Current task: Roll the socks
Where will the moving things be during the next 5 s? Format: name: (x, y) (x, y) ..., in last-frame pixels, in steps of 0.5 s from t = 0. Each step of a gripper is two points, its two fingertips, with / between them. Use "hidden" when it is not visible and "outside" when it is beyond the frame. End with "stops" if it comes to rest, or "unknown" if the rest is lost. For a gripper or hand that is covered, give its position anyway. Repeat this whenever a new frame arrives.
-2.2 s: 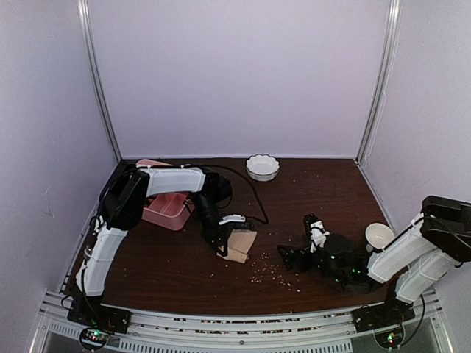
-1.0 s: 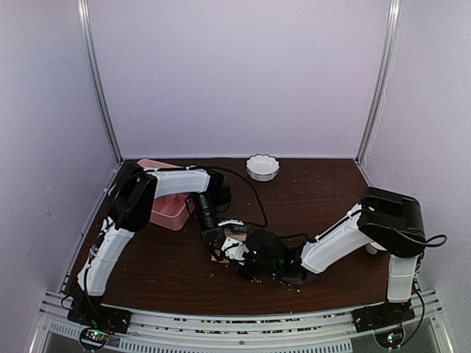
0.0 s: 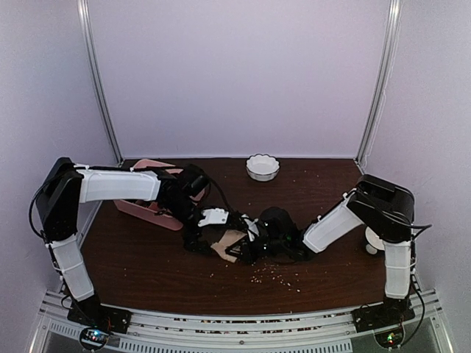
beige and olive socks: (229, 243) (231, 243) (230, 244) (231, 245) (236, 250) (234, 255) (232, 253) (230, 253) stops
left gripper: (206, 255)/(217, 248) (210, 263)/(226, 248) (217, 258)/(228, 247) (219, 254)/(229, 248) (225, 259)/(231, 256) (221, 266)/(227, 261) (219, 265)/(224, 262) (218, 265)/(222, 263) (216, 265)/(221, 263) (211, 262)/(216, 259) (201, 254)/(208, 251)
right gripper: (232, 257)/(225, 250) (233, 252)/(228, 245) (234, 253)/(229, 246) (235, 253)/(229, 246) (245, 259)/(240, 253) (262, 267)/(255, 258) (276, 282)/(261, 264) (267, 283)/(250, 265) (252, 279)/(233, 264) (241, 274)/(225, 262) (236, 268)/(225, 260)

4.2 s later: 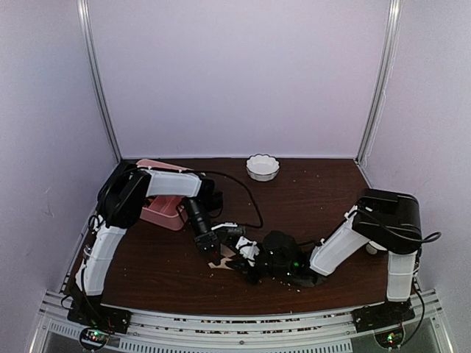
left gripper: (216, 265)/(220, 263) (206, 258)/(212, 255) (197, 251)/(205, 248) (199, 252)/(208, 247) (217, 262)/(227, 255) (222, 256)/(230, 252) (223, 254)/(227, 253) (221, 256)/(226, 255) (221, 256)/(225, 255) (219, 256)/(224, 255) (212, 254)/(219, 250)
right gripper: (244, 277)/(225, 263) (239, 271)/(225, 261) (234, 265)/(225, 259) (231, 262)/(226, 257) (234, 261)/(230, 255) (244, 259)/(238, 251) (273, 264)/(264, 250) (281, 269)/(271, 247) (242, 280)/(230, 260) (239, 272)/(226, 257) (237, 267)/(224, 256)

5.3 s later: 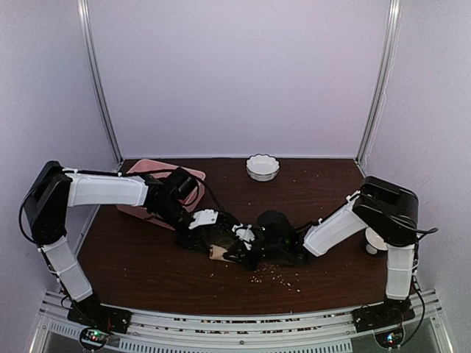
beige and olive socks: (225, 249) (220, 248) (221, 248) (229, 241) (225, 231) (221, 228) (216, 228) (216, 231) (217, 229) (218, 220) (214, 212)
left gripper: (208, 253)/(216, 246) (209, 258)/(220, 249) (213, 258)/(221, 251) (218, 242)/(223, 241) (213, 231)/(218, 229) (210, 229)/(214, 227) (204, 230)/(208, 228) (203, 231)/(207, 227) (200, 220)/(206, 206) (201, 220)/(213, 201) (205, 220)/(216, 204)
right gripper: (236, 263)/(223, 255) (224, 257)/(218, 251) (224, 255)/(219, 250) (248, 265)/(238, 258) (275, 243)/(261, 222) (248, 242)/(235, 225) (223, 242)/(212, 233) (219, 240)/(212, 234) (220, 231)/(215, 225) (222, 217)/(218, 211) (224, 213)/(219, 205)

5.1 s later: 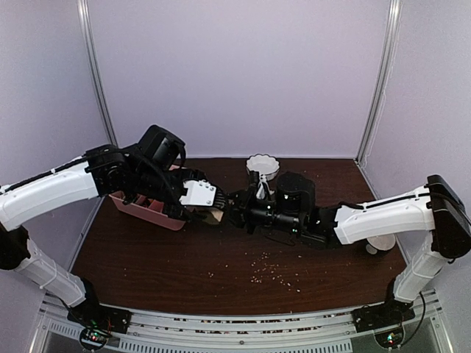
beige and olive socks: (213, 211) (214, 207) (211, 205) (208, 209) (207, 216) (210, 218) (211, 215) (208, 194) (197, 176) (190, 171) (190, 171)
left gripper: (207, 219)/(216, 205) (208, 215)/(215, 207) (205, 214)/(210, 209) (200, 222)/(204, 219) (197, 232)/(201, 229) (197, 232)/(202, 230) (190, 230)/(202, 224) (174, 194)/(188, 172) (169, 171)/(179, 154) (177, 172)/(183, 160) (181, 173)/(185, 169)
right gripper: (224, 213)/(219, 204) (223, 216)/(218, 202) (229, 216)/(220, 198) (235, 222)/(218, 201) (219, 239)/(200, 221) (217, 238)/(199, 224) (218, 223)/(211, 216) (214, 204)/(210, 197) (202, 188)/(197, 181) (196, 188)/(190, 178) (199, 198)/(190, 185)

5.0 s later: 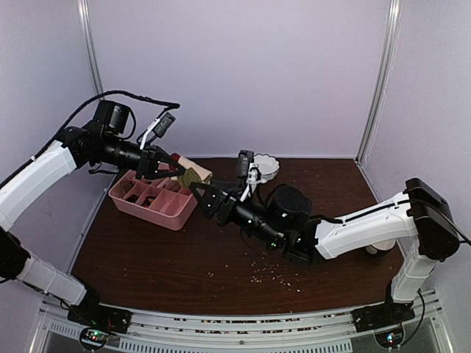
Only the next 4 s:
beige and olive socks: (190, 171) (162, 186) (158, 200) (162, 205) stops
left gripper: (181, 174)/(185, 170) (157, 188)/(162, 185) (155, 203)/(160, 200) (158, 207)/(166, 202) (142, 195)/(151, 187) (130, 194)/(139, 186) (130, 215)/(139, 203) (126, 222)/(134, 200) (126, 214)/(132, 190)
right gripper: (199, 199)/(190, 185) (234, 232)/(220, 204) (243, 241)/(228, 215) (241, 244)/(226, 218) (269, 230)/(258, 204) (318, 222)/(316, 197) (356, 225)/(363, 204) (359, 217)/(365, 200) (352, 209)/(356, 189)

